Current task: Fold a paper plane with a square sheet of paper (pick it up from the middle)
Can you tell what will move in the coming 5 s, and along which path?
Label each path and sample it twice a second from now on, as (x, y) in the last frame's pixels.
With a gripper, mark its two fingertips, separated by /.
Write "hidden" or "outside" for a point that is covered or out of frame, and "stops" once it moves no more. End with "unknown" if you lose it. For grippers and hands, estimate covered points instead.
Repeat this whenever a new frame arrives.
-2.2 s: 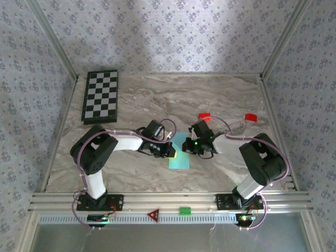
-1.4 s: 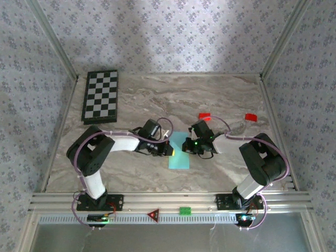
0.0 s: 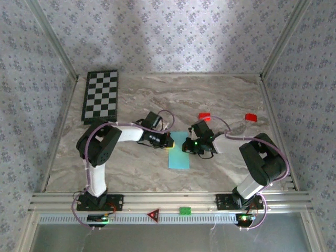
robot's left gripper: (174, 146)/(174, 146) (174, 144)/(174, 144) (172, 141)/(172, 141) (174, 133)/(174, 133) (171, 134)/(171, 134) (173, 131)/(173, 130) (176, 135)/(176, 135) stops
robot's right gripper: (184, 150)/(184, 150) (184, 150)/(184, 150) (184, 150)/(184, 150) (184, 150)/(184, 150) (183, 149)/(184, 150) (190, 143)/(195, 144) (194, 158)/(198, 161) (188, 162)/(195, 166) (185, 161)/(191, 165) (185, 150)/(189, 155) (186, 148)/(188, 151)

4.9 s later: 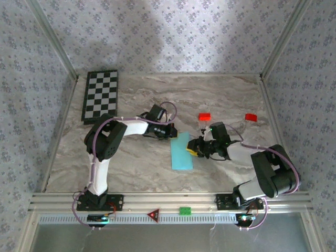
robot's left gripper: (177, 137)/(177, 136) (177, 137)/(177, 137) (177, 137)/(177, 136) (177, 137)/(177, 137) (176, 137)/(177, 137) (171, 127)/(174, 127) (166, 144)/(170, 145) (161, 147)/(166, 148) (168, 154)/(173, 159) (175, 159)/(181, 170) (176, 156)/(181, 166)
robot's right gripper: (186, 148)/(188, 150) (186, 150)/(188, 152) (185, 151)/(187, 153) (185, 152)/(187, 154) (186, 153)/(187, 154) (183, 151)/(183, 152) (181, 146)/(183, 148) stops

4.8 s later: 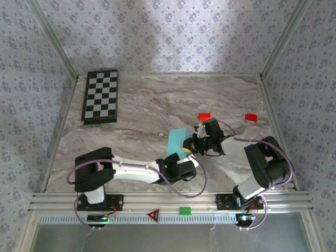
light blue sheet of paper: (176, 147) (176, 148) (176, 148) (177, 147) (177, 147) (181, 147) (185, 148) stops
robot's left gripper: (176, 157)/(182, 168) (176, 156)/(181, 163) (176, 156)/(180, 162) (177, 158)/(179, 162) (178, 160)/(178, 160) (181, 153)/(181, 153) (189, 155)/(190, 156) (188, 155)/(190, 156) (187, 154)/(190, 155) (187, 153)/(188, 153) (184, 150)/(185, 150)
robot's right gripper: (181, 147)/(182, 148) (182, 148)/(182, 148) (182, 148)/(182, 148) (182, 148)/(182, 148) (182, 144)/(186, 147) (205, 141)/(211, 146) (200, 153)/(200, 153) (193, 155)/(193, 155) stops

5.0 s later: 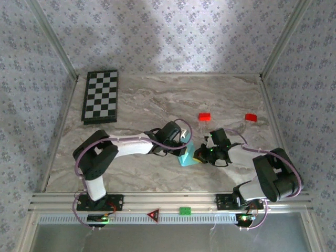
robot's right gripper: (193, 158)/(194, 158) (194, 158)/(194, 158) (193, 157)/(195, 158) (197, 152)/(197, 153) (196, 156)/(196, 157) (197, 158)/(197, 158) (196, 158)/(197, 158) (196, 158)/(197, 158) (196, 158)/(197, 158) (196, 154)/(197, 155) (190, 150)/(191, 150)

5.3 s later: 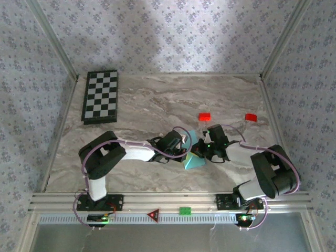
robot's left gripper: (185, 155)/(185, 155) (186, 155)/(186, 155) (186, 155)/(186, 155) (186, 155)/(187, 155) (187, 155)/(187, 155) (187, 155)/(187, 155) (187, 155)/(187, 155) (187, 155)/(187, 155) (186, 155)/(187, 155) (184, 151)/(186, 151) (193, 159)/(193, 159)
robot's right gripper: (191, 151)/(191, 152) (193, 150)/(194, 150) (196, 150)/(197, 150) (195, 146)/(195, 146) (201, 145)/(201, 145) (193, 146)/(193, 146) (195, 151)/(195, 151) stops

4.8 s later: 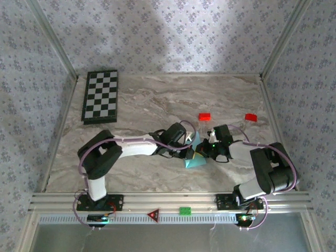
robot's left gripper: (193, 156)/(193, 156) (195, 159)/(195, 159) (194, 162)/(194, 162) (193, 163)/(193, 163) (191, 166)/(191, 166) (187, 169)/(187, 169) (184, 165)/(185, 165) (193, 160)/(193, 160) (189, 165)/(189, 165) stops

